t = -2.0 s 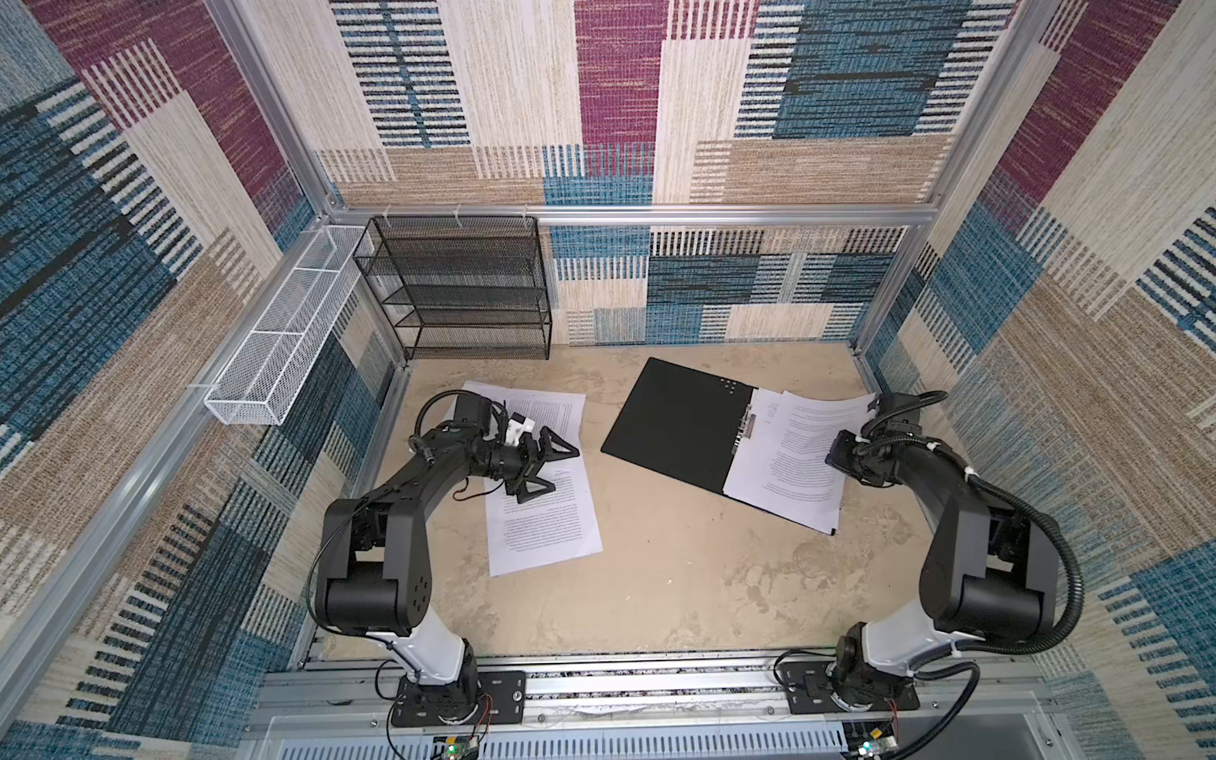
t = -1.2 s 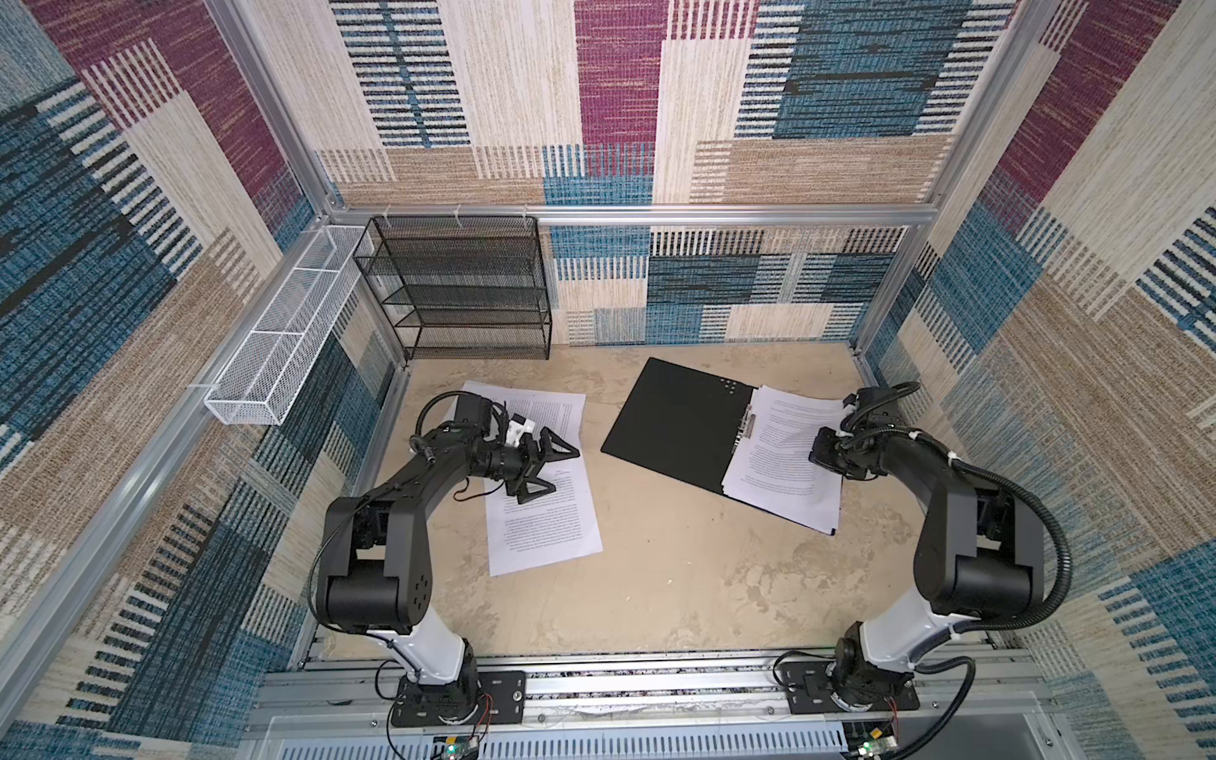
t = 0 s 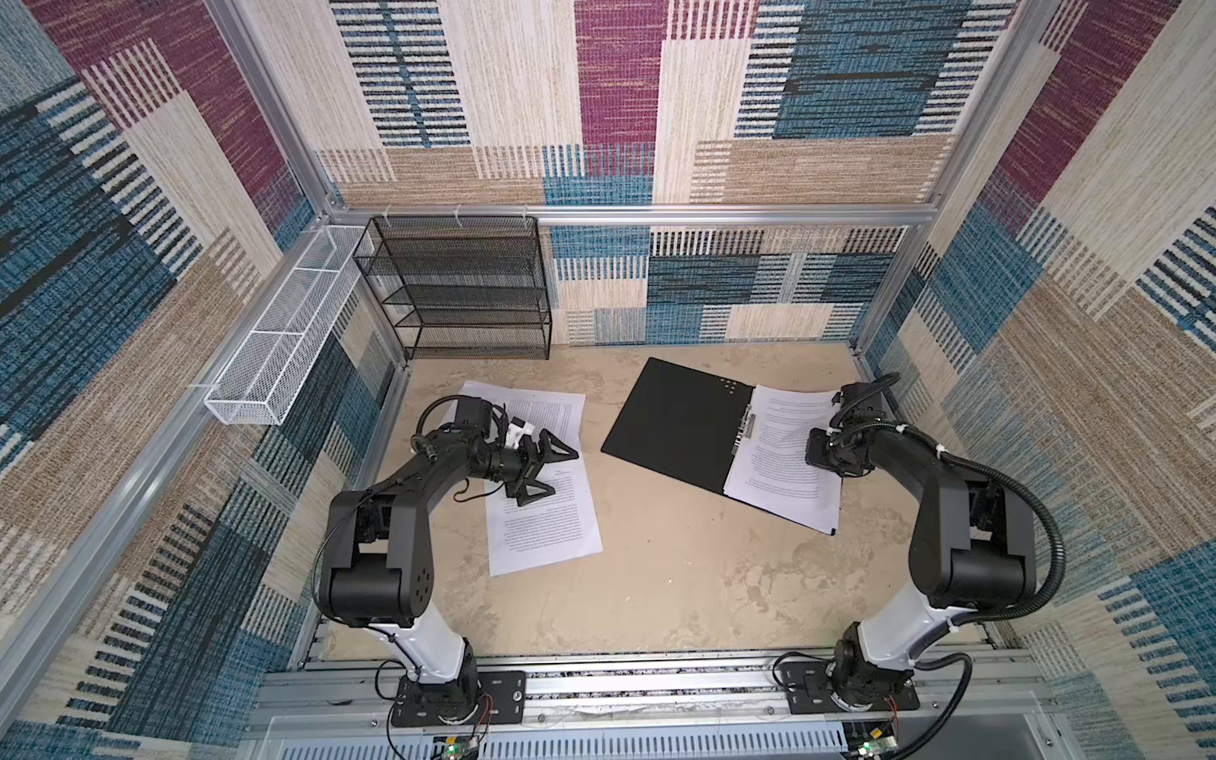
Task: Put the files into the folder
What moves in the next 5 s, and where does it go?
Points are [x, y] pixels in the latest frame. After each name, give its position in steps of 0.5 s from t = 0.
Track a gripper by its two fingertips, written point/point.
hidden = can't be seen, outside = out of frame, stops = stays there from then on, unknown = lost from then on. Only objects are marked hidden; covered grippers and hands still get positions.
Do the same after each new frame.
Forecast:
printed paper sheet: [540, 507] [540, 507] [540, 507] [540, 507] [540, 507] [536, 507] [530, 507] [533, 507] [541, 506] [541, 505] [580, 489]
robot's left gripper: [555, 488]/[576, 455] [556, 489]/[577, 455] [555, 488]/[575, 454] [515, 515]/[546, 480] [513, 535]/[544, 499] [513, 538]/[544, 502] [514, 539]/[544, 502] [519, 537]/[546, 499] [519, 537]/[546, 498] [519, 537]/[545, 497] [513, 497]/[540, 461]
robot's right gripper: [813, 457]/[818, 458] [808, 457]/[827, 462] [815, 456]/[864, 471] [691, 435]/[736, 436] [574, 489]/[610, 483] [556, 495]/[592, 493] [548, 503]/[579, 510] [545, 476]/[571, 490] [552, 465]/[573, 476] [566, 485]/[570, 488] [619, 515]/[620, 516]

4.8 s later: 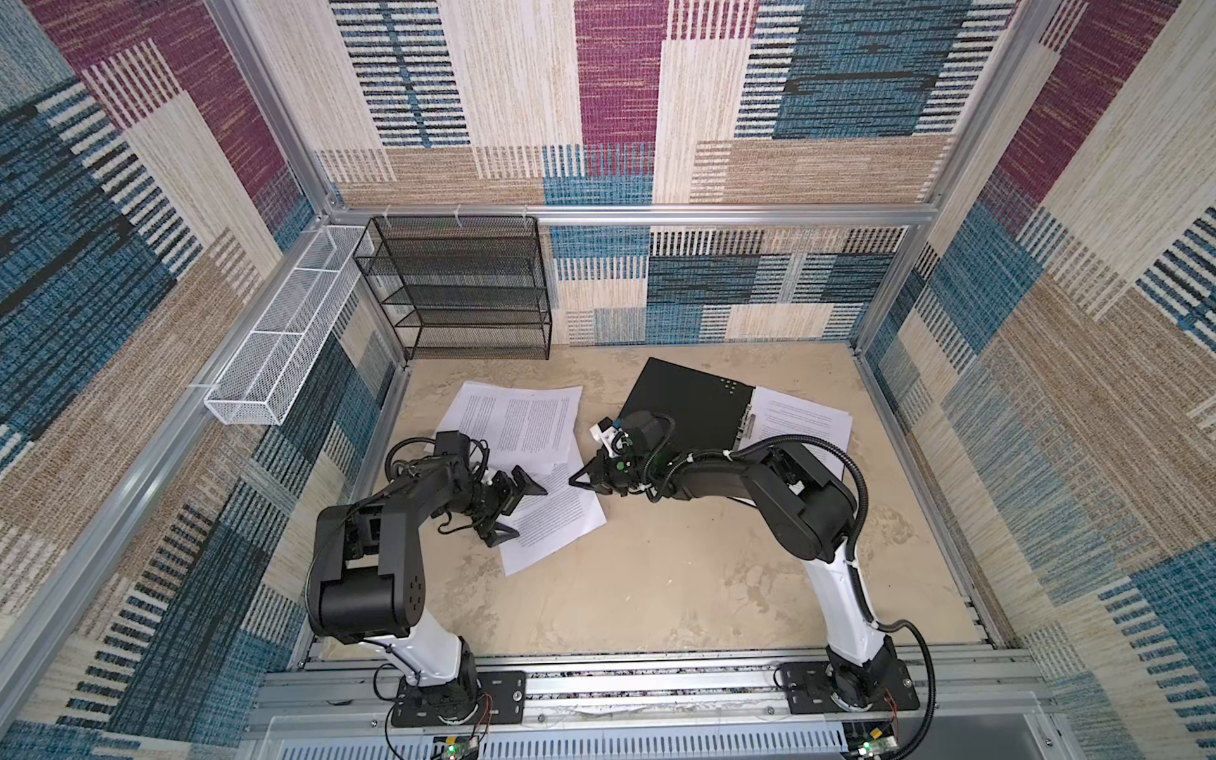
printed paper sheet: [541, 503] [657, 459] [777, 439] [806, 460] [793, 462] stops
printed paper sheet: [515, 424] [515, 424] [515, 424] [515, 424] [515, 424] [515, 424] [515, 424] [515, 424] [515, 424] [519, 457] [524, 502]
printed paper sheet: [507, 429] [507, 429] [507, 429] [507, 429] [507, 429] [507, 429] [507, 429] [507, 429] [507, 429] [509, 462] [512, 506]
robot's left gripper: [518, 532]/[545, 493] [512, 478]/[542, 444] [552, 467]/[584, 439] [564, 481]/[592, 452] [566, 478]/[591, 448] [576, 475]/[595, 443] [575, 474]/[593, 441] [568, 471]/[586, 438] [521, 444]/[550, 412] [535, 460]/[566, 432] [532, 525]/[566, 494]
robot's right gripper: [571, 483]/[572, 484] [672, 449]/[672, 449] [823, 423]/[823, 424] [845, 481]/[845, 482] [829, 470]/[830, 470] [821, 463]/[821, 464] [816, 463]/[818, 465] [818, 445]/[859, 469] [764, 419]/[807, 435] [712, 429]/[751, 437] [675, 431]/[713, 432]

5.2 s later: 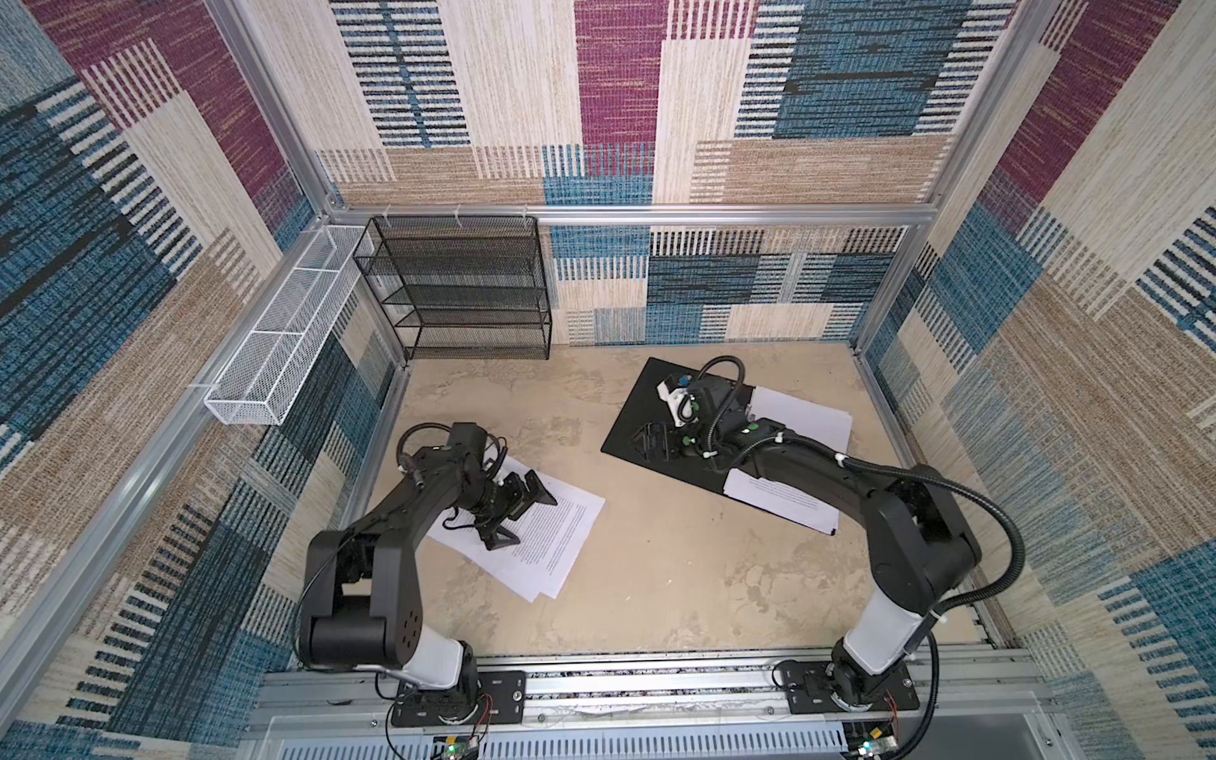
printed paper sheet: [526, 522] [519, 524] [523, 524] [534, 526] [537, 526] [532, 526] [622, 506] [737, 481] [803, 464] [797, 462] [791, 459]
robot's left gripper: [521, 539]/[555, 503] [486, 503]/[510, 462] [488, 526]/[513, 484] [504, 529]/[522, 484] [507, 529]/[523, 484] [503, 519]/[521, 475] [522, 423]/[548, 394] [568, 440]/[591, 416] [573, 452]/[594, 426] stops
robot's right gripper: [631, 442]/[667, 437] [572, 500]/[603, 490] [562, 511]/[592, 504] [547, 503]/[574, 502] [542, 493]/[559, 492] [554, 496]/[555, 496] [646, 408]/[646, 408] [852, 419]/[853, 420] [833, 453]/[834, 453] [833, 449]/[834, 450] [827, 444]/[828, 445]

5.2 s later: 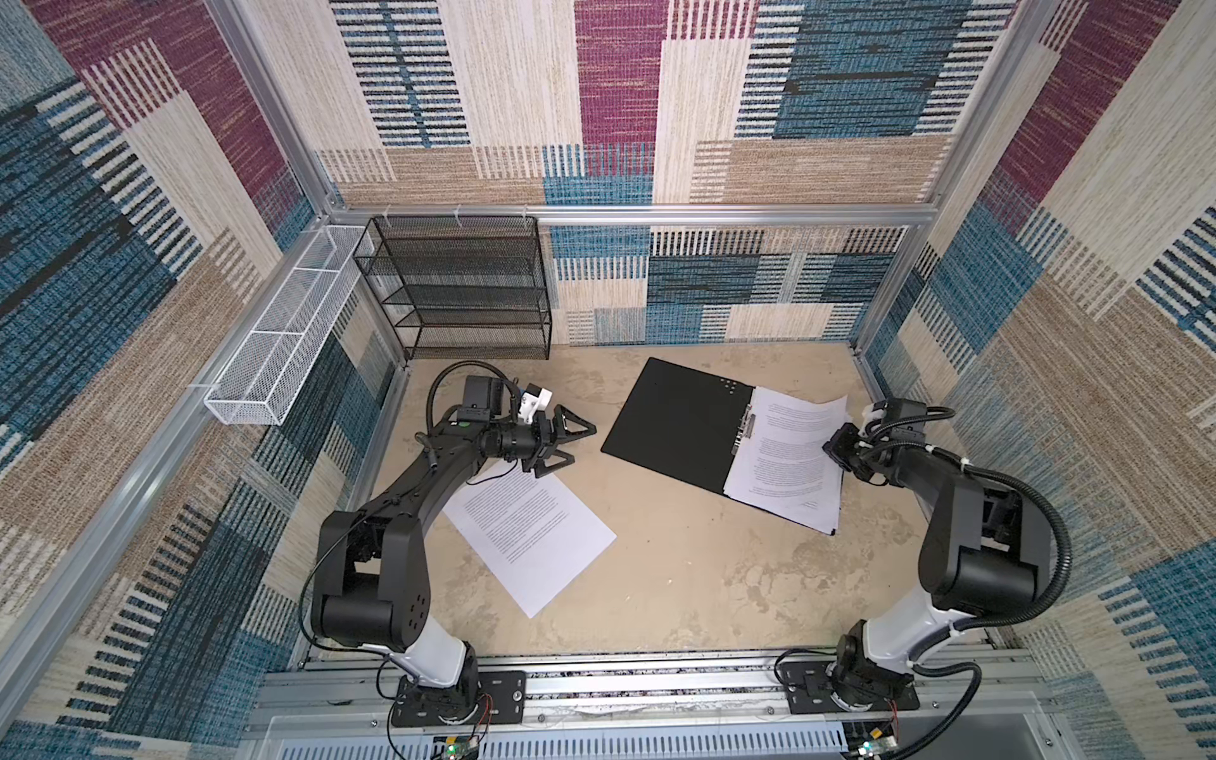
printed paper sheet: [528, 526] [528, 526] [528, 526] [528, 526] [528, 526] [528, 526] [531, 526] [552, 515] [567, 506] stops
robot's left gripper: [575, 457]/[594, 429] [575, 457]/[594, 429] [575, 458]/[595, 430] [576, 459]/[595, 430] [570, 457]/[589, 428] [497, 493]/[527, 457] [493, 514]/[524, 478] [521, 503]/[554, 471] [533, 498]/[561, 464] stops
robot's right gripper: [825, 446]/[826, 446] [824, 447]/[824, 448] [821, 446]/[822, 446] [811, 446]/[813, 448] [812, 427]/[841, 459] [765, 412]/[803, 433] [633, 448]/[667, 450] [597, 472]/[630, 471] [575, 480]/[609, 478] [579, 480]/[614, 476] [566, 481]/[594, 484]

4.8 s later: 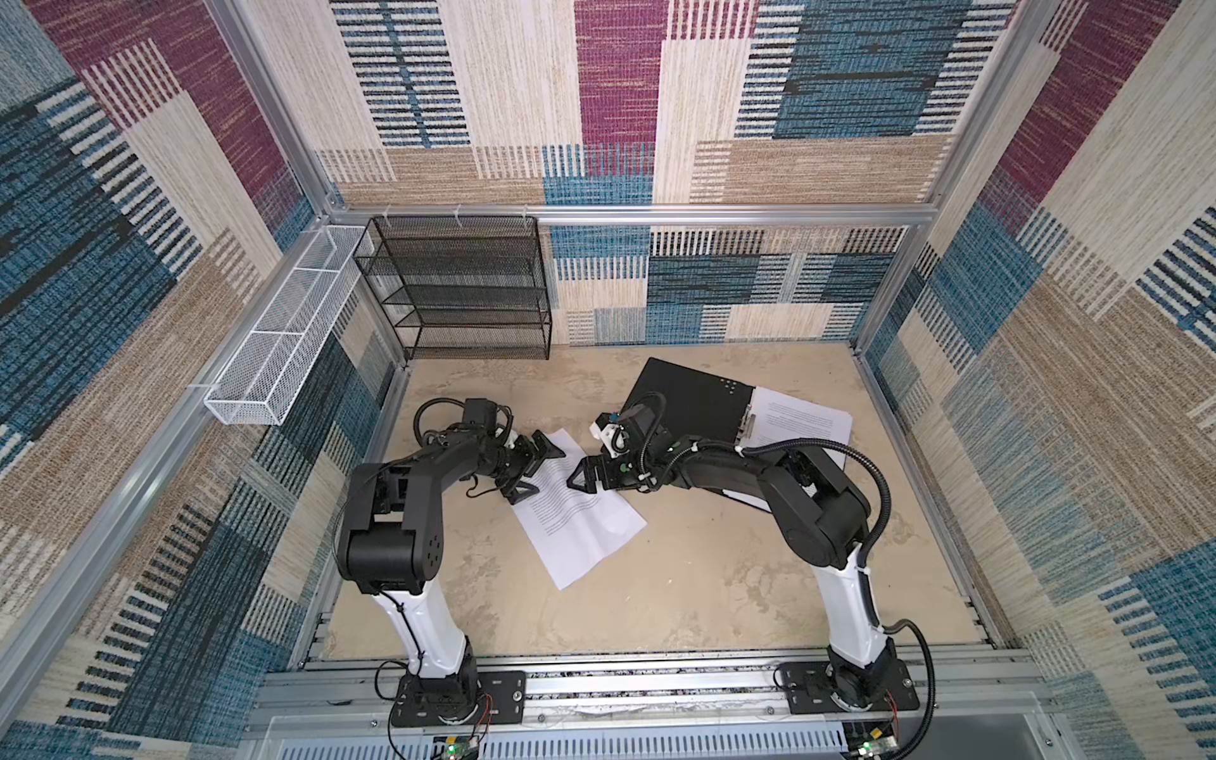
printed paper sheet: [568, 505] [570, 503] [584, 489] [666, 473] [791, 463] [795, 461] [788, 456] stops
robot's left gripper: [538, 496]/[564, 461] [540, 494]/[564, 459] [540, 492]/[563, 456] [533, 450]/[561, 420] [545, 476]/[570, 445] [550, 474]/[572, 444] [553, 476]/[575, 446] [553, 476]/[575, 446] [557, 476]/[579, 446] [620, 448]/[651, 426] [644, 428]/[676, 413]
robot's right gripper: [569, 484]/[600, 482] [571, 469]/[594, 476] [584, 473]/[584, 474] [724, 385]/[724, 386] [843, 440]/[844, 440] [832, 448]/[832, 448] [822, 436]/[823, 437] [815, 438]/[817, 439] [809, 429]/[840, 453] [831, 416]/[866, 446] [829, 416]/[863, 446]

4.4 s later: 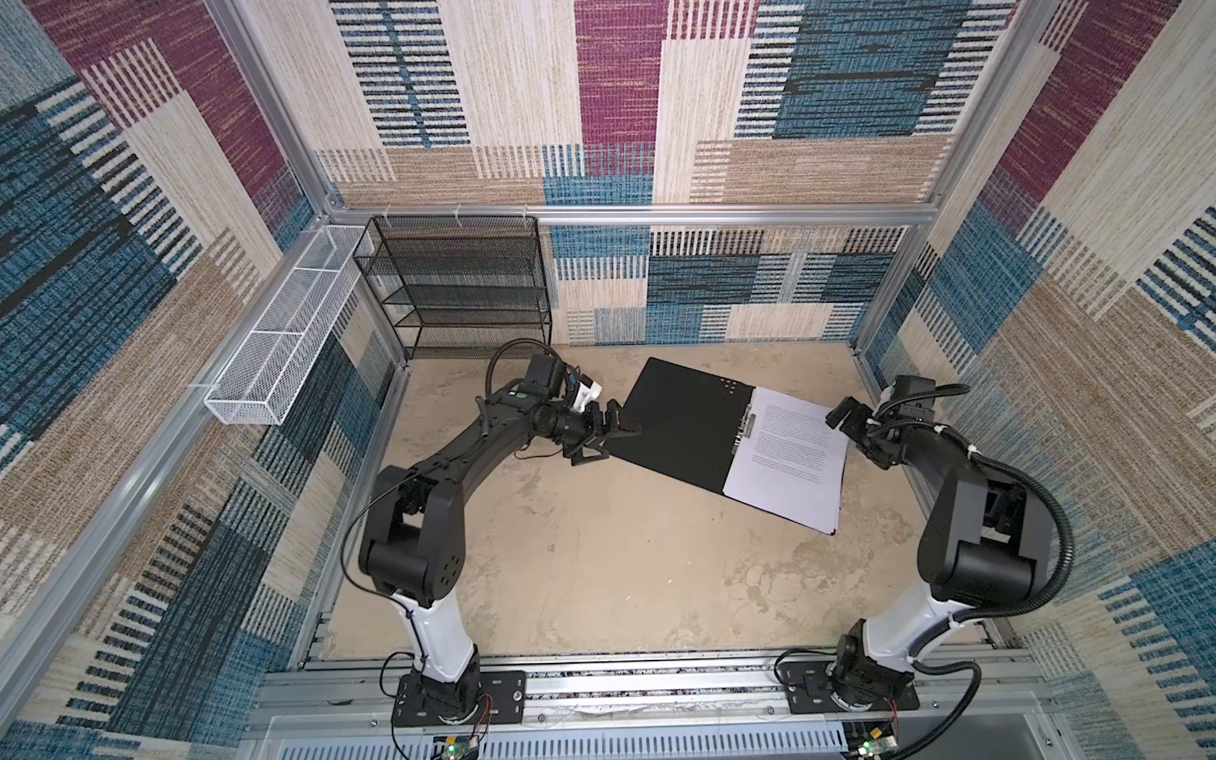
printed paper sheet: [788, 458] [781, 458] [773, 458] [766, 458] [722, 473] [695, 483] stops
black folder: [730, 441] [722, 443] [714, 446] [707, 448] [658, 480] [629, 500] stops
robot's left gripper: [609, 452]/[639, 429] [642, 428]/[675, 412] [640, 437]/[674, 425] [611, 468]/[646, 452] [573, 516]/[603, 492] [556, 478]/[596, 453] [566, 477]/[600, 447] [559, 488]/[590, 457] stops
robot's right gripper: [829, 416]/[865, 445] [830, 413]/[864, 443] [824, 412]/[859, 441] [806, 413]/[841, 440] [743, 411]/[779, 425] [673, 414]/[703, 417] [626, 436]/[639, 436] [619, 441]/[633, 441] [618, 452]/[633, 452] stops

